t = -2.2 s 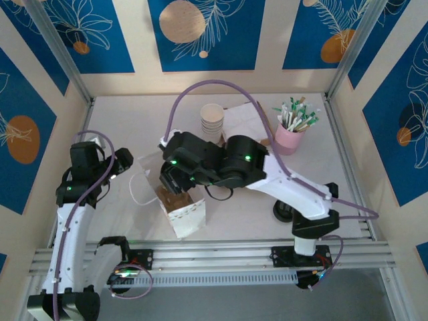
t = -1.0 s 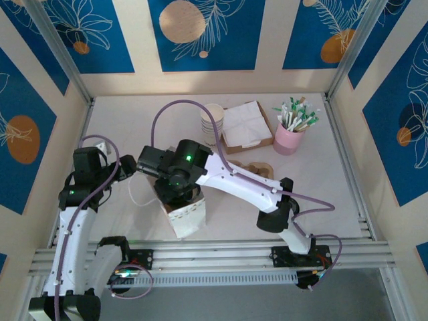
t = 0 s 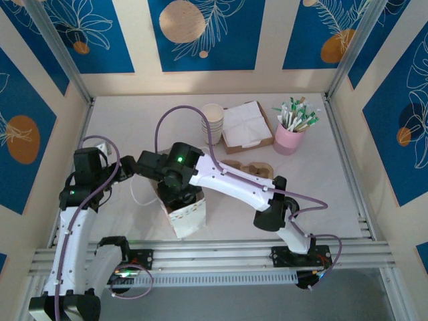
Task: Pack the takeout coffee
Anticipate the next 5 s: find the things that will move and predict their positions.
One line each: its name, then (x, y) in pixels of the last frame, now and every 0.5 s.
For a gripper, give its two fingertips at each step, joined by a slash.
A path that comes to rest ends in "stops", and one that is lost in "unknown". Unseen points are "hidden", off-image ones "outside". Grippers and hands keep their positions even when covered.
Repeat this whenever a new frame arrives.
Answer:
robot's right gripper: (172, 199)/(189, 190) (175, 203)/(192, 194) (176, 206)/(192, 198) (176, 208)/(193, 200) (176, 207)/(193, 198) (178, 205)/(195, 197) (179, 206)/(195, 198) (178, 204)/(194, 196) (178, 207)/(194, 198) (181, 212)/(196, 203) (181, 212)/(196, 203)

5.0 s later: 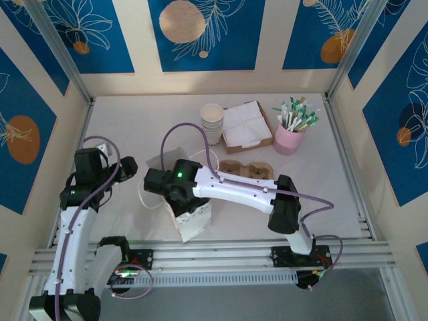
robot's right gripper: (181, 212)/(196, 203) (180, 208)/(195, 199) (182, 210)/(197, 201) (183, 212)/(198, 203) (183, 212)/(199, 203) (183, 211)/(198, 202) (175, 208)/(195, 197) (170, 201)/(194, 188) (172, 198)/(190, 188) (177, 196)/(193, 186) (176, 197)/(192, 187)

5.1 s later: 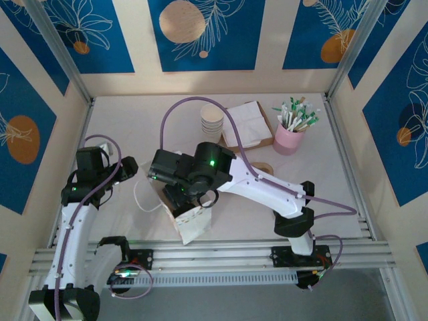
white wrapped straw: (286, 122) (286, 122) (286, 122) hidden hidden (286, 122) (268, 111) (250, 101) (179, 160) (175, 169) (195, 198)
robot's right gripper: (176, 198)/(192, 187) (179, 181)/(195, 167) (232, 123)/(252, 119) (266, 112)/(281, 114) (289, 108)/(298, 111) (291, 109)/(293, 109) (293, 101)/(294, 101) (263, 84)/(264, 84) (184, 147)/(184, 146) (173, 152)/(173, 151) (181, 138)/(193, 126)

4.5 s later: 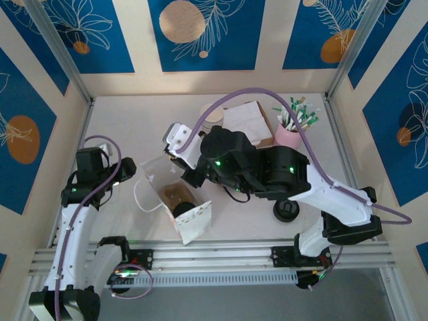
white wrapped straw: (175, 169) (195, 198) stops
white paper napkin: (245, 124) (245, 124) (245, 124) (245, 124) (245, 124) (245, 124) (245, 124) (245, 124) (244, 113) (243, 96) (220, 83)
robot's right gripper: (173, 152)/(173, 151) (181, 137)/(194, 125) (238, 92)/(249, 92) (238, 119)/(247, 121) (241, 124)/(250, 126) (240, 125)/(249, 127) (245, 124)/(246, 124) (240, 119)/(250, 121) (245, 125)/(246, 125) (250, 95)/(250, 95) (227, 84)/(228, 84)

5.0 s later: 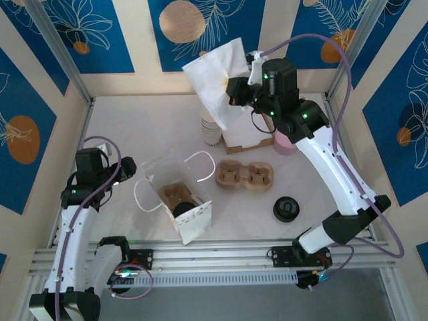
white paper napkin: (220, 83) (186, 130) (160, 169) (166, 176) (169, 182) (176, 187) (178, 188) (180, 189) (176, 187) stops
robot's right gripper: (228, 83)/(229, 83) (167, 143)/(167, 143) (170, 166)/(171, 166) (175, 174)/(176, 174) (175, 182)/(175, 181) (179, 188)/(180, 188) (178, 194)/(179, 194) (174, 188)/(179, 185) (161, 172)/(179, 163) (195, 144)/(220, 124) (277, 129)/(305, 130)

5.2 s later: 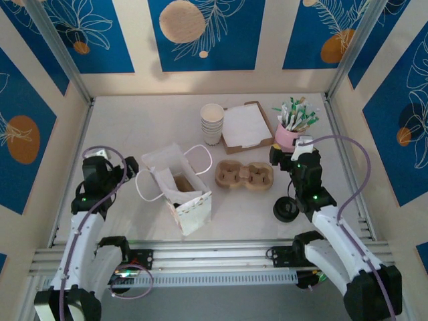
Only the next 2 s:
robot's left gripper: (109, 172)/(131, 161) (101, 164)/(125, 155) (110, 165)/(134, 160) (116, 158)/(139, 155) (122, 153)/(146, 152)
robot's right gripper: (277, 145)/(303, 146) (275, 153)/(298, 153) (274, 150)/(297, 150) (268, 151)/(290, 149) (269, 150)/(291, 149)

